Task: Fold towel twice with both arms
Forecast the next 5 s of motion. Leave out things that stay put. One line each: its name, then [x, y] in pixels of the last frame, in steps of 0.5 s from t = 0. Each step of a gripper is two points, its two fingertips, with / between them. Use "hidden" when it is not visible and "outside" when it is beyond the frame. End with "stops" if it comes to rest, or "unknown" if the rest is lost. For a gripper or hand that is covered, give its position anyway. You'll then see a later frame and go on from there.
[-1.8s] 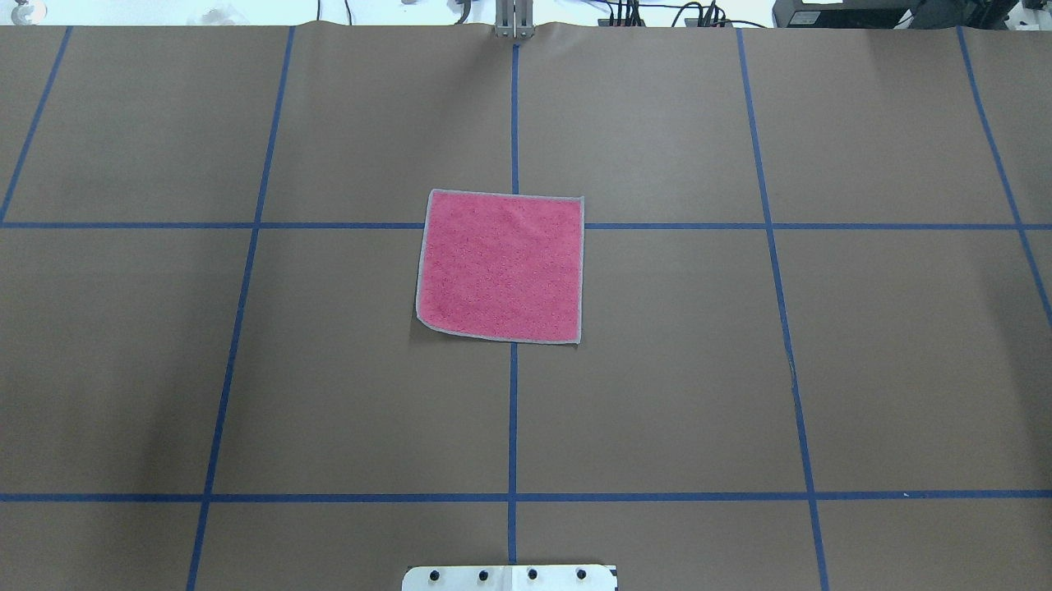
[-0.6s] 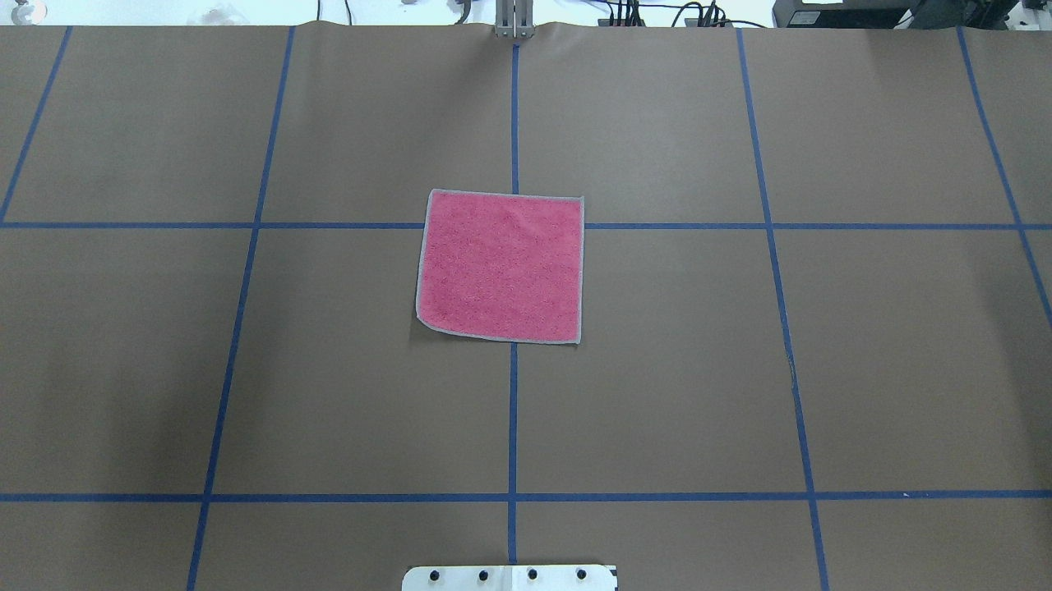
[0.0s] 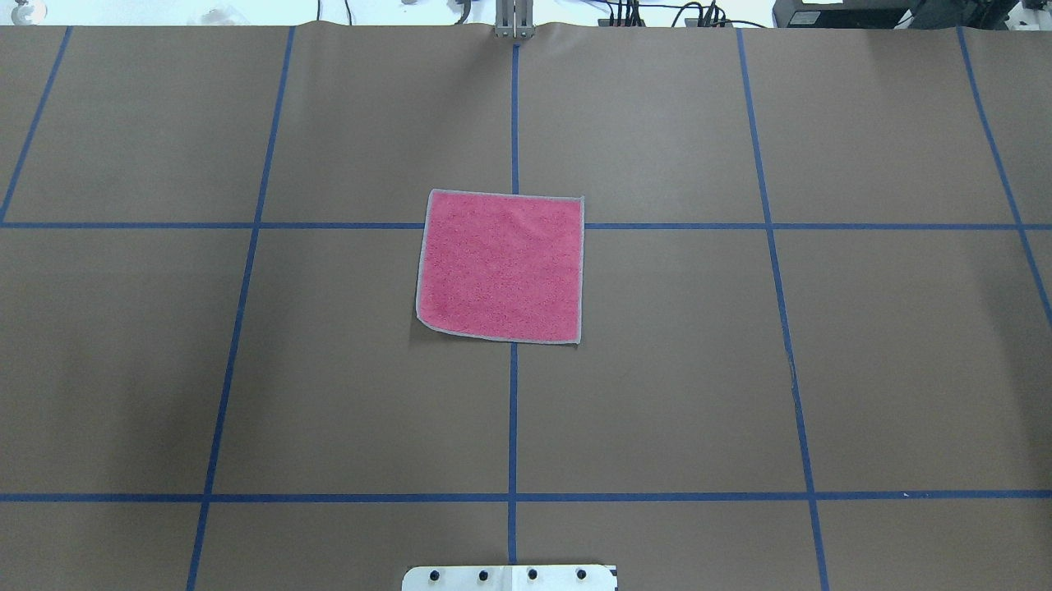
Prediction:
robot's left gripper: outside outside [7, 191]/[63, 194] [144, 199]/[199, 187] [272, 234]/[327, 208] [340, 275]/[393, 244] [385, 311]/[437, 279] [403, 317]/[442, 293] [414, 329]/[439, 314] stops
robot's right gripper: outside outside outside [945, 218]/[1005, 224] [828, 202]/[889, 221] [703, 213]/[761, 244] [652, 240]/[708, 274] [622, 254]/[674, 289] stops

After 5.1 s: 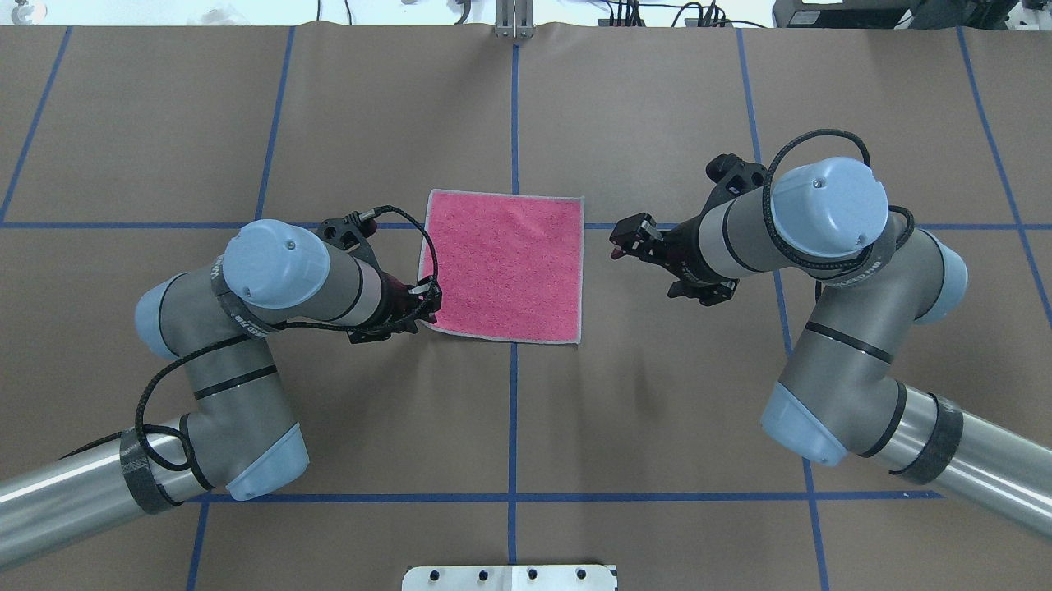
robot's right gripper: [617, 254]/[668, 289] [617, 254]/[669, 289] [615, 258]/[667, 293] [595, 289]/[646, 324] [572, 315]/[613, 353] [565, 320]/[598, 351] [565, 322]/[593, 349] [564, 324]/[591, 350] [556, 323]/[580, 346] [560, 325]/[577, 342] [567, 328]/[578, 339]

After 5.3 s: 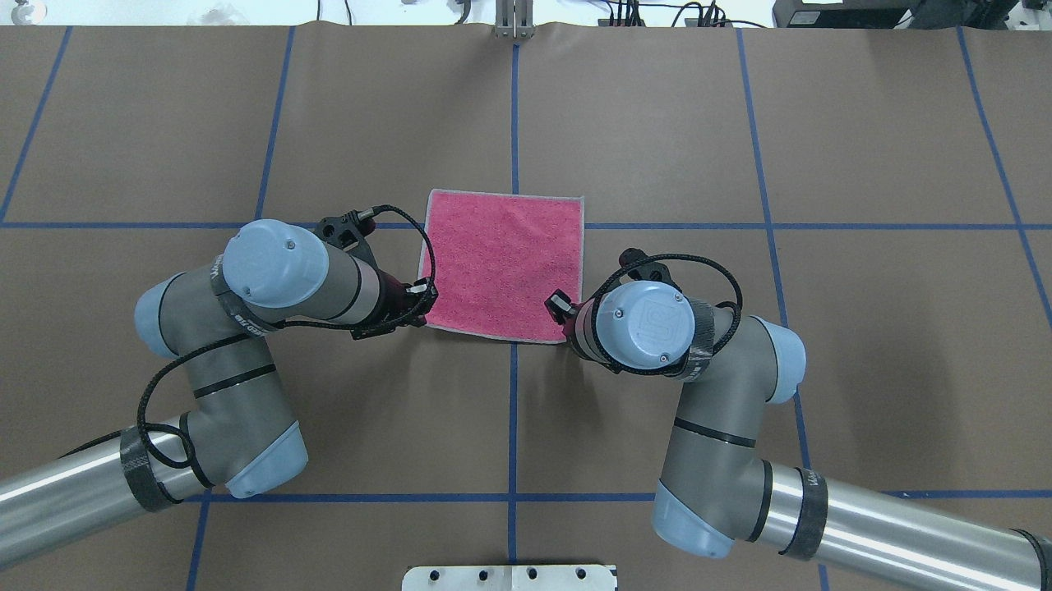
pink and grey towel: [501, 266] [502, 266] [508, 266] [514, 264] [518, 259] [521, 248] [521, 245] stops
robot's left gripper: [423, 321]/[423, 321] [423, 321]/[423, 321] [430, 318]/[430, 318] [441, 313]/[441, 313] [439, 290]/[439, 290] [449, 261]/[449, 261] [450, 239]/[450, 239] [447, 226]/[447, 226] [446, 223]/[446, 223] [440, 216]/[440, 216] [443, 213]/[443, 213]
robot's right gripper: [568, 328]/[578, 339] [573, 333]/[573, 333] [579, 320]/[580, 321] [593, 316]/[593, 317] [601, 304]/[602, 304] [614, 275]/[615, 276] [611, 252]/[611, 252] [612, 234]/[612, 234] [602, 222]/[603, 222] [603, 214]/[603, 214] [602, 213]/[603, 213]

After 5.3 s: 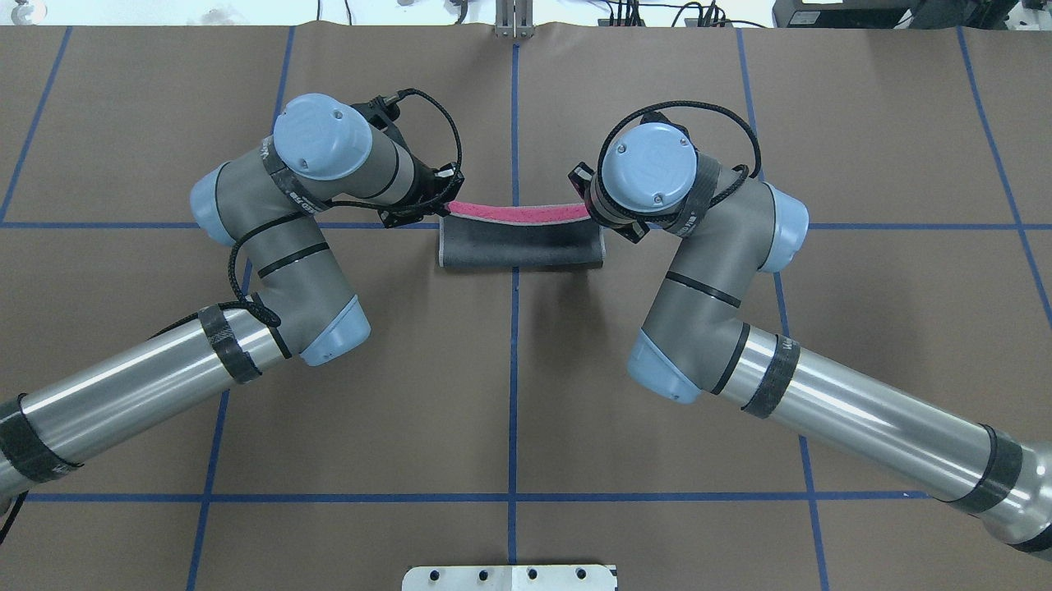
robot's left gripper: [447, 211]/[447, 211] [446, 211]/[446, 211] [446, 201]/[446, 201] [425, 185]/[445, 172] [429, 176]/[454, 159] [420, 200]/[468, 170] [412, 221]/[460, 191] [416, 255]/[465, 228] [427, 261]/[459, 243] [432, 260]/[456, 246] [435, 259]/[455, 248]
robot's right gripper: [600, 212]/[600, 212] [598, 210]/[598, 210] [596, 190]/[613, 207] [593, 176]/[624, 206] [591, 172]/[635, 209] [614, 174]/[667, 202] [683, 161]/[741, 175] [742, 151]/[802, 153] [754, 149]/[814, 149] stops

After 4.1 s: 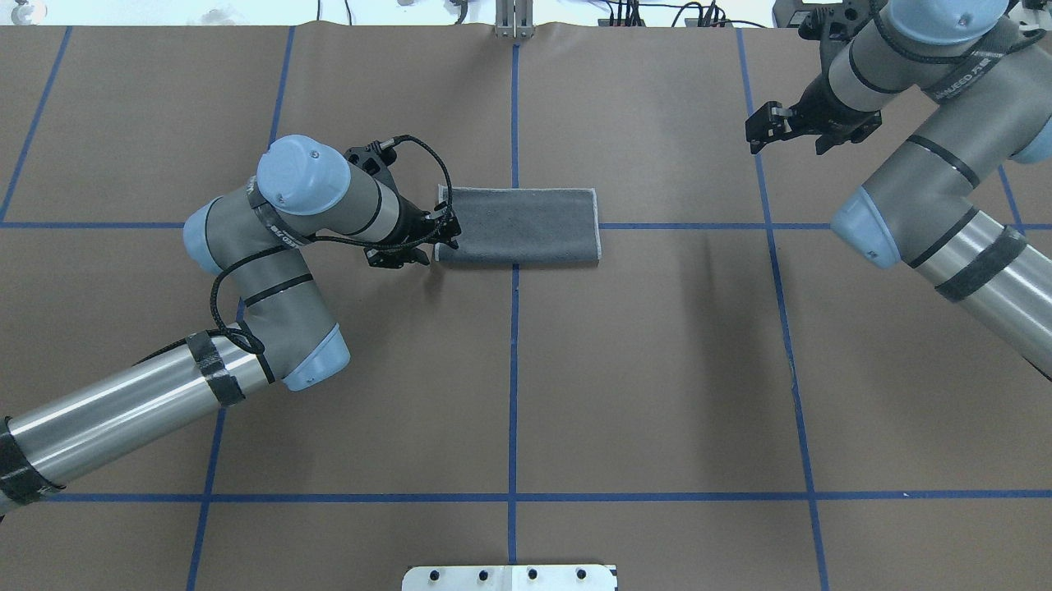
pink and grey towel: [516, 225] [516, 225] [516, 225] [516, 225] [516, 225] [516, 225] [516, 226] [516, 226] [503, 231] stops
robot's left gripper: [429, 261]/[458, 244] [433, 259]/[455, 247] [435, 259]/[455, 248] [439, 257]/[452, 250] [439, 257]/[452, 250] [441, 256]/[451, 251] [444, 255]/[449, 252] [446, 252]/[447, 251] [430, 257]/[431, 256] [422, 259]/[423, 258] [442, 253]/[443, 253]

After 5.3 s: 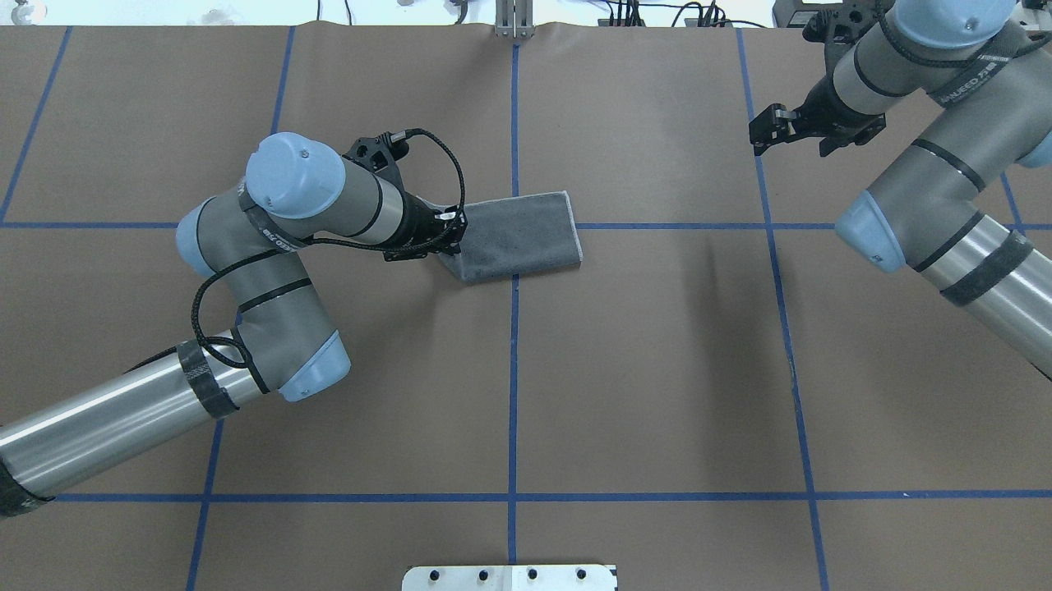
pink and grey towel: [510, 236] [523, 230] [535, 227] [543, 224] [545, 221] stops
robot's left gripper: [458, 250]/[459, 249] [502, 240]/[503, 240] [544, 231]/[546, 230] [562, 228]/[563, 227] [563, 213]/[564, 213] [572, 207]/[573, 206] [581, 200]/[582, 200] [586, 203]/[588, 202] [593, 209]/[595, 208] [582, 212]/[613, 200] [556, 203]/[614, 184]

